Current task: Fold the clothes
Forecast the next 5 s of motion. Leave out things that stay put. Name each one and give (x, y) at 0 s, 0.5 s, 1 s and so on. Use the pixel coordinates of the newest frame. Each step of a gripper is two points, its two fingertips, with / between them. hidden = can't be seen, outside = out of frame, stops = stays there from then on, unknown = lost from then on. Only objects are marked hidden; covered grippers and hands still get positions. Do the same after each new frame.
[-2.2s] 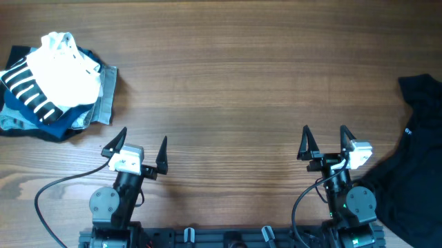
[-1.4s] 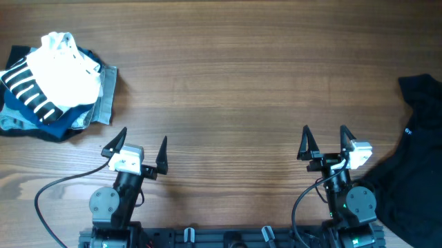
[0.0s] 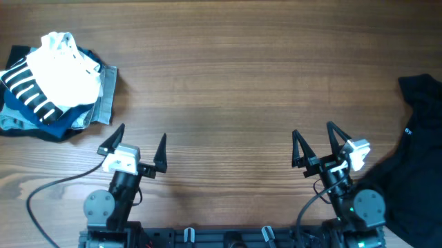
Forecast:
black t-shirt: (413, 172) (413, 172) (413, 172) (413, 172) (413, 172) (413, 170) (378, 124) (314, 94) (287, 93) (286, 93) (276, 94)
robot's left gripper: (125, 125)/(163, 135) (117, 88)/(157, 96) (122, 70)/(161, 75) (124, 71)/(163, 77) (125, 74)/(163, 80) (125, 74)/(163, 79) (124, 71)/(163, 76) (124, 69)/(163, 74) (179, 82)/(209, 92) (209, 99)/(222, 105) (170, 95)/(170, 95)
robot's right gripper: (296, 133)/(327, 124) (285, 100)/(320, 96) (322, 63)/(354, 75) (408, 85)/(426, 110) (423, 115)/(435, 139) (413, 130)/(414, 130) (371, 44)/(371, 44) (248, 74)/(268, 73) (312, 58)/(335, 67) (324, 63)/(349, 75) (333, 68)/(357, 83)

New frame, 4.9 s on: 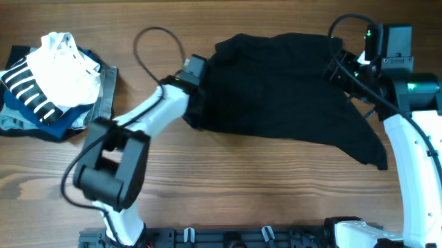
black t-shirt: (285, 93) (237, 99) (231, 99) (249, 87) (264, 77) (264, 77) (264, 77) (264, 75) (259, 68) (242, 78) (216, 99)
robot's left gripper: (187, 101)/(187, 101) (120, 93)/(120, 93) (120, 96)/(125, 95) (120, 96)/(126, 95) (132, 92)/(139, 90) (191, 103)/(211, 107) (212, 130)/(228, 135) (218, 142)/(218, 142) (168, 91)/(168, 91) (167, 89)/(167, 89) (164, 63)/(164, 63)
robot's right gripper: (328, 66)/(353, 80) (331, 78)/(354, 89) (302, 108)/(318, 112) (299, 112)/(300, 112) (342, 18)/(368, 26) (323, 55)/(347, 65) (329, 46)/(355, 57) (330, 47)/(358, 60) (319, 78)/(340, 89) (309, 97)/(324, 107) (293, 99)/(309, 106)

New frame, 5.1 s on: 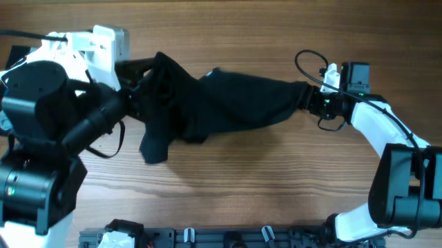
black t-shirt: (211, 103) (225, 98) (239, 93) (249, 88) (245, 86) (240, 85) (246, 91) (259, 102) (273, 41) (258, 49) (242, 88)
robot's left gripper: (164, 60)/(164, 60) (164, 46)/(164, 46) (142, 46)/(142, 46) (167, 57)/(167, 57) (167, 53)/(168, 53) (159, 51)/(159, 51) (133, 48)/(133, 48) (88, 49)/(88, 49) outside (144, 28)/(144, 29) (154, 96)/(154, 96)
robot's right gripper: (290, 98)/(307, 105) (280, 110)/(281, 110) (348, 34)/(355, 39) (300, 92)/(319, 102) (263, 120)/(280, 124) (301, 104)/(301, 104) (408, 60)/(408, 60) (412, 58)/(412, 58) outside (372, 52)/(372, 52) (335, 116)/(335, 116)

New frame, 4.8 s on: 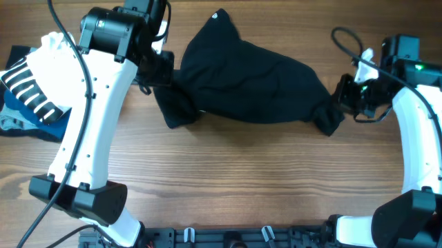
black t-shirt: (240, 81) (245, 99) (240, 107) (269, 10) (238, 61) (246, 96) (247, 103) (245, 104) (239, 104) (225, 105) (221, 105)
robot's left gripper: (156, 78)/(156, 78) (154, 135)/(154, 135) (158, 150)/(158, 150) outside (130, 52)/(130, 52) (149, 132)/(149, 132) (141, 132)/(158, 130) (157, 86)/(175, 85) (167, 90)/(167, 90) (130, 90)/(131, 90) (132, 84)/(146, 80)
robot's right gripper: (329, 102)/(329, 102) (342, 139)/(342, 139) (336, 146)/(336, 146) outside (370, 62)/(370, 62) (337, 136)/(341, 138) (334, 91)/(352, 103) (330, 88)/(347, 100) (331, 82)/(348, 94) (327, 79)/(343, 87) (320, 70)/(331, 77)

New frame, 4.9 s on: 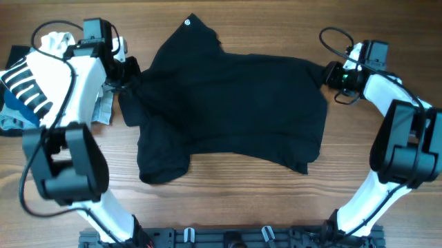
black t-shirt: (221, 105) (221, 105) (232, 100) (250, 96) (252, 95) (251, 95) (251, 95) (249, 97) (247, 100) (247, 103) (249, 105)
robot's left gripper: (130, 83)/(143, 80) (148, 95)/(161, 92) (159, 97)/(174, 95) (157, 111)/(173, 109) (169, 163)/(180, 161) (175, 176)/(175, 176) (161, 163)/(176, 159) (168, 181)/(168, 181) (150, 169)/(150, 169) stops
robot's right gripper: (320, 74)/(332, 81) (315, 68)/(316, 69) (363, 25)/(364, 25) (358, 53)/(376, 72) (357, 67)/(377, 88) (354, 74)/(375, 96) (354, 85)/(376, 107) (354, 88)/(377, 110) (330, 144)/(340, 155) (324, 157)/(324, 157) (354, 153)/(354, 153)

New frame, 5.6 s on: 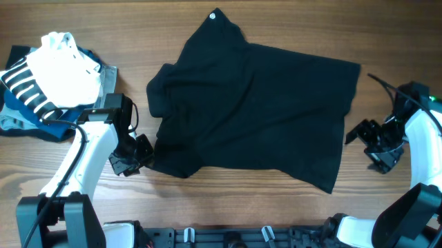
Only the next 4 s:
black t-shirt: (250, 107) (253, 109) (255, 110) (258, 110) (262, 111) (266, 112) stops
robot's left gripper: (141, 172)/(151, 167) (142, 114)/(153, 111) (147, 99)/(167, 96) (149, 95)/(170, 92) (171, 102)/(181, 102) (153, 110)/(170, 109) (159, 112)/(170, 110) (155, 100)/(155, 100) (148, 104)/(157, 101)
robot's right gripper: (348, 143)/(368, 165) (352, 113)/(366, 128) (337, 122)/(339, 124) (363, 123)/(367, 127) (360, 123)/(371, 133) (362, 108)/(370, 116) (329, 114)/(334, 119) (322, 140)/(327, 144) (325, 142)/(329, 147)

